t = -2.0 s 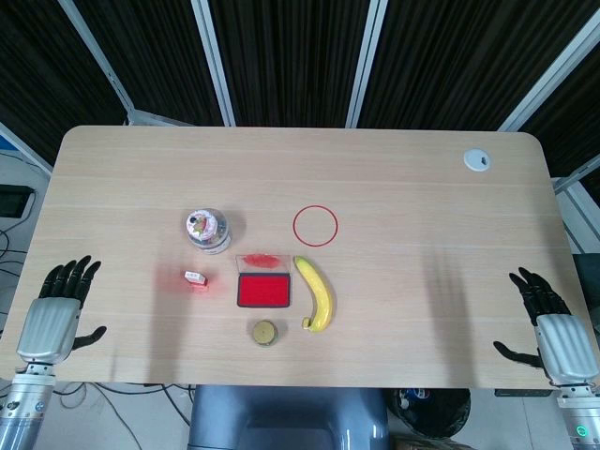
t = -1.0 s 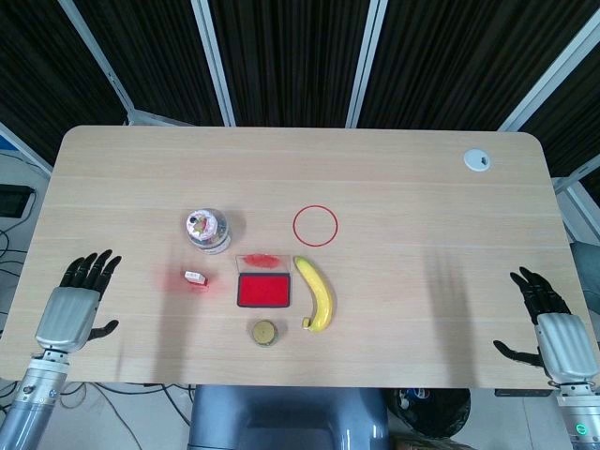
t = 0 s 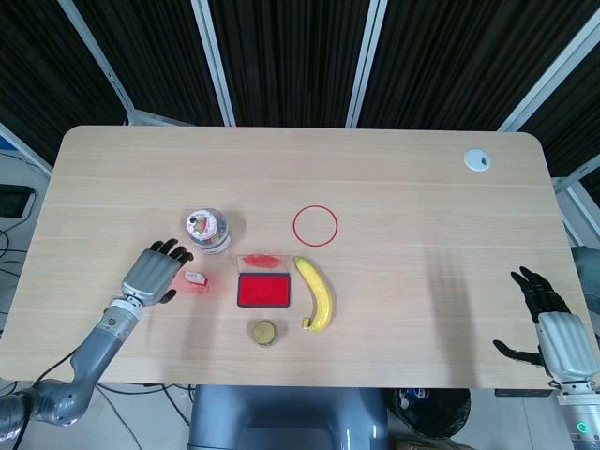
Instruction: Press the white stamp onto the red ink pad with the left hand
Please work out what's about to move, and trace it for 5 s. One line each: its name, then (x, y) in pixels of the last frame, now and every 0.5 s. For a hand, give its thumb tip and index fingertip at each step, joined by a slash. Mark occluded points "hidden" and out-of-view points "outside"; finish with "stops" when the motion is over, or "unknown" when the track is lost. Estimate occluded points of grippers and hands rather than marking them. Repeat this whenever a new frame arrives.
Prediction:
white stamp with red base: (196, 279) (196, 279) (196, 279) (196, 280) (195, 281) (194, 281) (199, 279) (224, 279) (249, 283) (259, 285) hidden
left robot hand: (175, 292)/(192, 258) (187, 290)/(202, 265) (193, 289)/(205, 269) (195, 289)/(204, 274) (194, 288)/(202, 276) (196, 287)/(201, 277) (199, 285)/(204, 275) (224, 285)/(230, 275) (248, 289)/(256, 276) (258, 291)/(266, 278) (260, 294)/(269, 280)

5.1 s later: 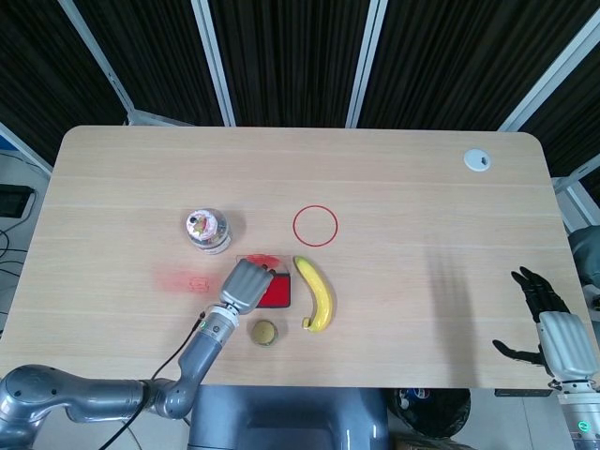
white stamp with red base: hidden hidden hidden hidden hidden (261, 284) (243, 283) (217, 281) (195, 278) stops
left robot hand: (261, 294)/(269, 280) (262, 294)/(270, 280) (262, 293)/(270, 279) (261, 295)/(269, 281) (261, 295)/(269, 281) (260, 292)/(269, 278) (242, 290)/(251, 276) (217, 288)/(225, 275) (195, 286)/(202, 273) stops

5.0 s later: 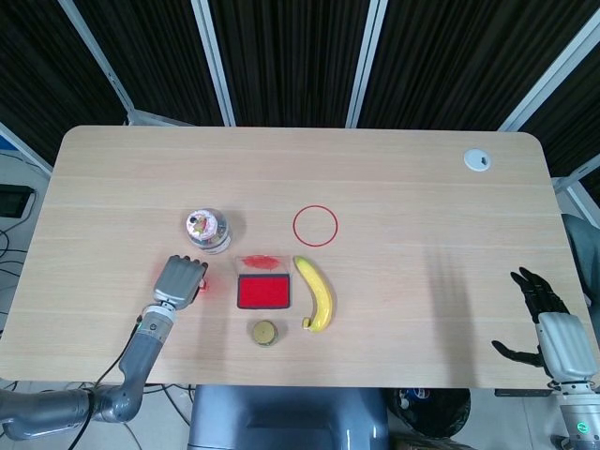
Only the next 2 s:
left robot hand: (196, 290)/(202, 277) (195, 290)/(202, 274) (193, 291)/(202, 270) (188, 294)/(199, 262) (179, 299)/(192, 250)

